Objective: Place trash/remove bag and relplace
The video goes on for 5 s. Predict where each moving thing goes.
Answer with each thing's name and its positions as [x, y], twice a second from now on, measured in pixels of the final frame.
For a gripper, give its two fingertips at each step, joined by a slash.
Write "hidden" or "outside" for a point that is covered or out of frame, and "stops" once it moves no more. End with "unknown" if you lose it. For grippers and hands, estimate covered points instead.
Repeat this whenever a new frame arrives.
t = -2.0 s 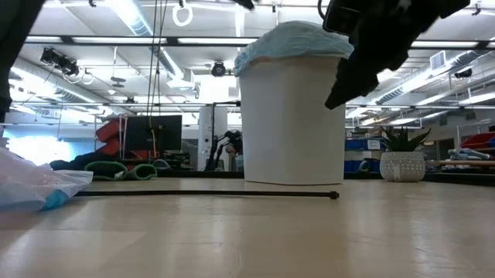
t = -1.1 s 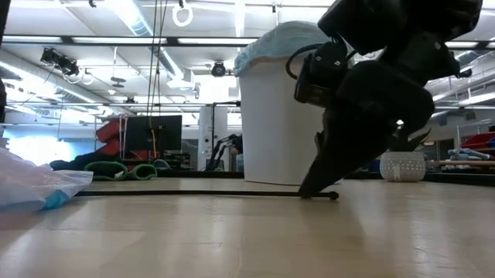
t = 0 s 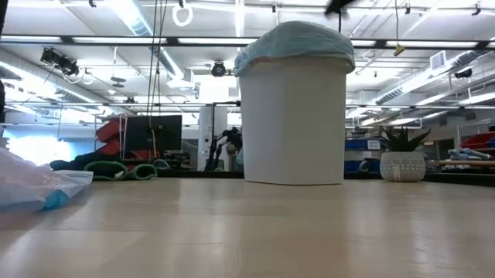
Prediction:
black zip tie: hidden [259, 5] [281, 17] [294, 26] [291, 28] [288, 29] [283, 28] [276, 28] [270, 28] [265, 29] [269, 36]
robot's left gripper: outside outside outside outside outside outside outside [262, 29]/[265, 32] [264, 41]/[264, 41] [258, 57]/[258, 57] [278, 49]/[278, 49]
robot's right gripper: [324, 15]/[324, 15] outside [321, 13]/[321, 13] [356, 13]/[356, 13] [327, 20]/[327, 20] [298, 25]/[298, 25] [293, 26]/[293, 26] [289, 23]/[289, 23] [285, 21]/[285, 21] [290, 21]/[291, 20] outside

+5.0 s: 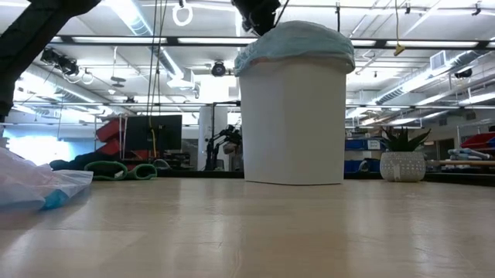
black zip tie: [269, 36] [274, 45] [277, 53] [277, 54] hidden hidden hidden hidden hidden hidden hidden
white trash bin: [294, 108] [294, 108] [294, 108] [294, 108] [294, 108] [294, 108] [294, 108] [295, 107] [290, 107] [266, 103] [261, 102]
light blue trash bag: [295, 69] [295, 69] [295, 69] [295, 69] [295, 69] [295, 69] [295, 69] [295, 68] [291, 67] [266, 61] [261, 60]
robot's left gripper: [278, 49]/[278, 49] [285, 56]/[285, 56] [286, 61]/[286, 61] [288, 60]/[288, 60] [291, 56]/[292, 55] [287, 52]/[290, 51] [279, 55]/[282, 54] [263, 18]/[267, 19] [205, 12]/[210, 12] [203, 12]/[207, 12] [208, 11]/[212, 10]
robot's right gripper: outside outside outside [303, 14]/[304, 15] [304, 39]/[304, 39] [302, 57]/[302, 57] [294, 46]/[294, 46] [300, 30]/[300, 30] [338, 73]/[338, 73] [319, 56]/[319, 56] [322, 20]/[324, 24]

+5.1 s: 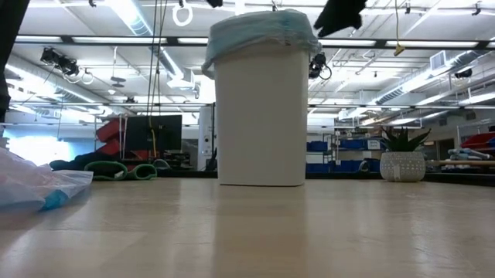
robot's left gripper: [214, 8]/[219, 8] [220, 1]/outside [220, 1]/outside [220, 0]/outside [215, 3]/[221, 2] [210, 2]/outside outside [170, 25]/[173, 20] outside [205, 6]/outside [203, 27]/[211, 18]
robot's right gripper: [315, 26]/[318, 34] [298, 46]/[304, 51] [311, 59]/[311, 59] [315, 80]/[315, 80] [317, 69]/[318, 71] [333, 2]/[336, 18] outside [357, 16]/[361, 25] [349, 40]/[352, 51] [341, 55]/[341, 68] [329, 58]/[328, 70]

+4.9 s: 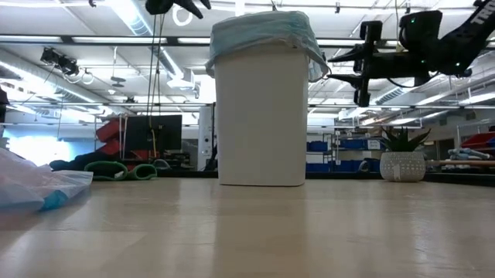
robot's left gripper: [202, 19]/[210, 10] [208, 57]/[215, 49] [213, 55]/[220, 47] [213, 56]/[220, 47] [213, 56]/[219, 47] [200, 65]/[206, 58] [205, 63]/[211, 56] [198, 67]/[203, 60] [195, 69]/[200, 63] stops
robot's right gripper: [330, 58]/[329, 70] [326, 66]/[325, 77] [323, 64]/[322, 70] [316, 70]/[316, 77] [315, 75]/[315, 75] [335, 68]/[335, 68] [341, 63]/[341, 65] [327, 61]/[328, 79] [326, 66]/[326, 72] [324, 67]/[324, 75] [324, 72]/[324, 72]

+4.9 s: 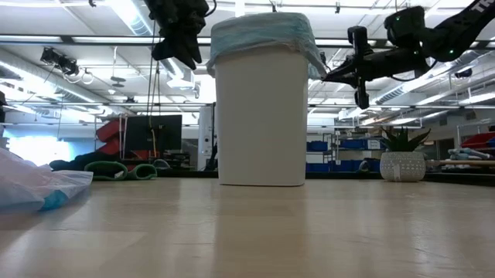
black zip tie: hidden [291, 48] [291, 48] [291, 48] [295, 48] [302, 49] [302, 49] [302, 49] [303, 50] [308, 50] [311, 50]
white trash bin: [261, 102] [269, 101] [269, 101] [269, 101] [273, 101] [278, 101] [278, 101] [278, 101] [280, 101] [285, 102] [290, 102]
light blue trash bag: [265, 63] [271, 63] [271, 63] [271, 63] [274, 63] [279, 63] [279, 63] [279, 63] [281, 63] [286, 63] [290, 62]
robot's left gripper: [195, 69]/[200, 63] [189, 74]/[194, 69] [200, 69]/[205, 64] [193, 72]/[199, 67] [195, 71]/[200, 66] [198, 70]/[203, 66] [204, 67]/[209, 62] [204, 65]/[209, 59] [198, 68]/[203, 62] [198, 68]/[202, 63] [226, 67]/[230, 57]
robot's right gripper: [323, 75]/[323, 75] [340, 69]/[340, 69] [334, 66]/[335, 69] [325, 69]/[327, 78] [325, 76]/[325, 76] [334, 37]/[334, 37] [330, 30]/[331, 30] [327, 52]/[331, 64] [324, 60]/[326, 69] [328, 49]/[328, 49] [329, 31]/[329, 32]

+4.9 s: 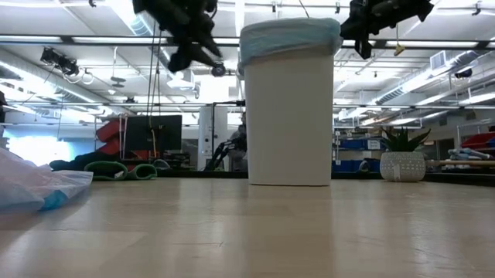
light blue trash bag: [289, 63] [291, 62] [292, 62] [293, 56] [292, 44] [288, 28] [290, 23] [289, 20] [287, 17] [285, 14] [289, 12]
robot's left gripper: [214, 68]/[219, 59] [243, 73]/[246, 61] [246, 65]/[247, 59] [244, 46]/[244, 46] outside outside outside outside outside stops
robot's right gripper: [330, 32]/[330, 32] [329, 31]/[329, 31] [328, 30]/[328, 30] [329, 33]/[329, 33] [319, 21]/[319, 21] outside outside outside outside outside outside

